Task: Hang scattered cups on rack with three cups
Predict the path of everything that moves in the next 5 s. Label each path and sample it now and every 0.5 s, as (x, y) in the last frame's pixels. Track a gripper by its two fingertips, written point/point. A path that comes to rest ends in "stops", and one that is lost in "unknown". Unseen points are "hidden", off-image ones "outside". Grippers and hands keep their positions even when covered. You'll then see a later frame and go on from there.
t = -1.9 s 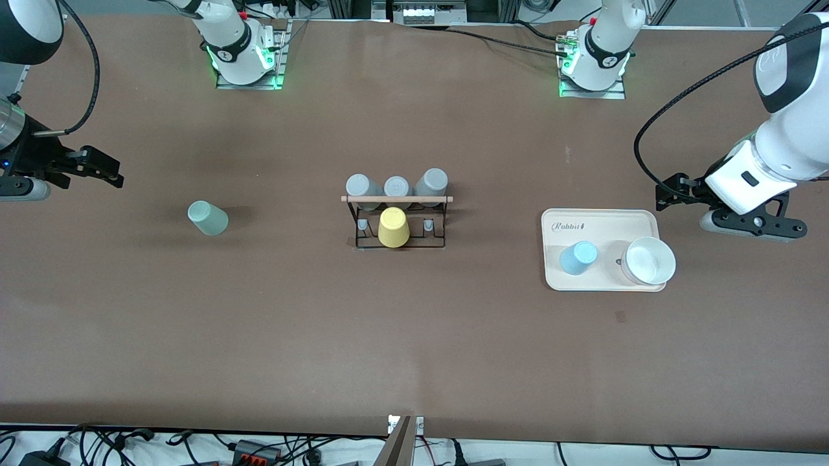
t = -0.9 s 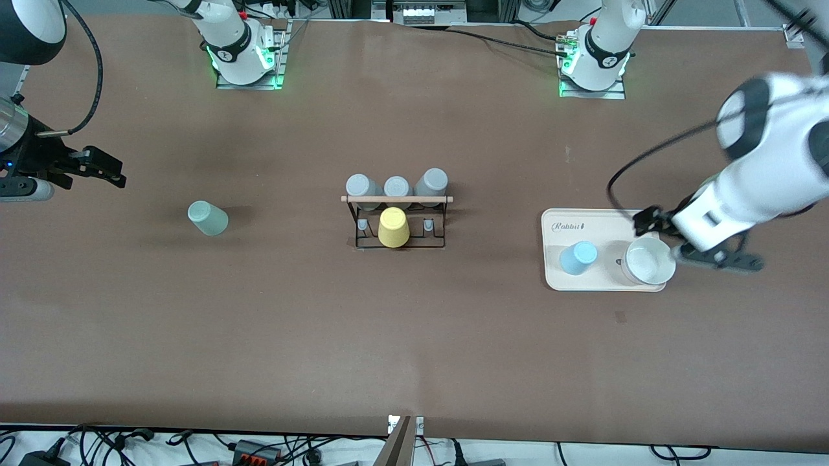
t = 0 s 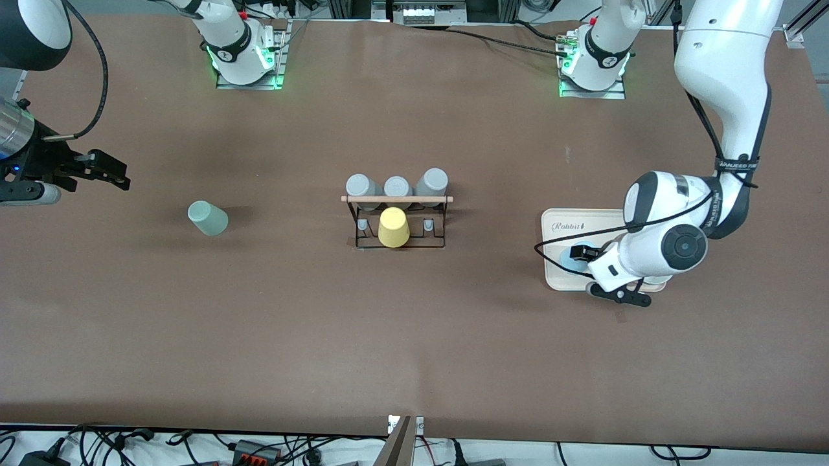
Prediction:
light blue cup: (578, 258) (578, 258) (576, 259) (566, 277) (510, 253) (456, 235) (439, 233) (431, 234) stops
robot's left gripper: (577, 257)/(612, 264) (565, 248)/(599, 256) (569, 249)/(592, 254) (563, 262)/(587, 268) (502, 237)/(529, 238) (446, 220)/(473, 216) (431, 221)/(457, 216) (421, 223)/(447, 219) (414, 230)/(450, 225) (529, 275)/(566, 259) (660, 257)/(703, 241)
robot's right gripper: (77, 187)/(125, 186) (76, 190)/(124, 188) (76, 190)/(125, 188) (77, 190)/(125, 189) (74, 194)/(124, 192) (75, 194)/(124, 193) (75, 194)/(124, 193) (75, 194)/(124, 193) (76, 195)/(125, 194) (87, 201)/(134, 199) (125, 213)/(169, 210)

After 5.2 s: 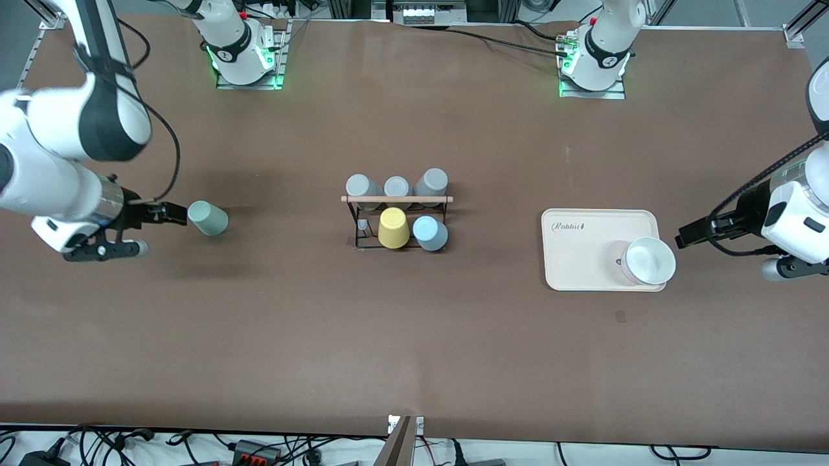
pale green cup: (207, 217) (207, 217) (207, 217) (207, 218) (205, 221) (213, 234) (271, 240) (326, 235) (349, 231) (357, 229) (361, 228)
robot's left gripper: (679, 244)/(725, 235) (664, 218)/(712, 214) (671, 214)/(720, 209) (668, 206)/(717, 201) (668, 198)/(717, 194) (685, 199)/(732, 194) stops
robot's right gripper: (140, 223)/(182, 220) (155, 223)/(192, 222) (175, 219)/(210, 218) (184, 217)/(217, 217) (190, 218)/(213, 217) (192, 234)/(218, 232) (247, 240)/(276, 239) (313, 228)/(342, 233) (333, 221)/(360, 227) (340, 219)/(367, 225) (343, 221)/(369, 227)

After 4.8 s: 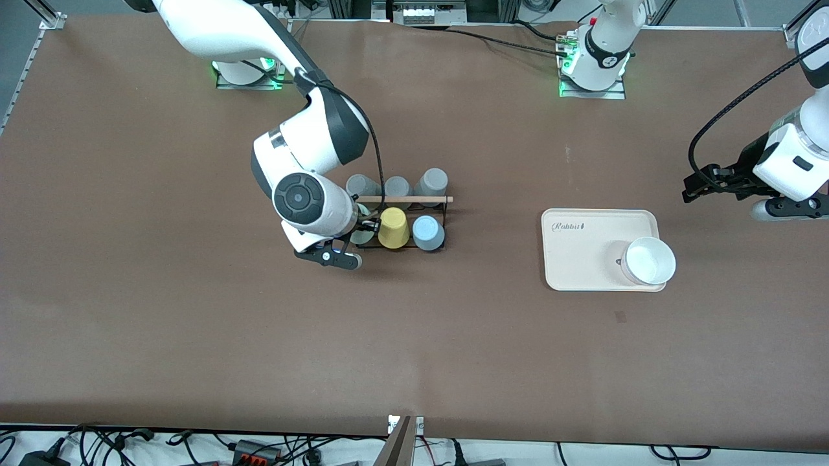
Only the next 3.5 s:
robot's right gripper: (342, 220)/(368, 226) (344, 223)/(370, 229) (334, 225)/(371, 236) (261, 245)/(300, 259) (111, 256)/(157, 264) (23, 230)/(77, 232) (32, 201)/(85, 203) (47, 172)/(99, 173)

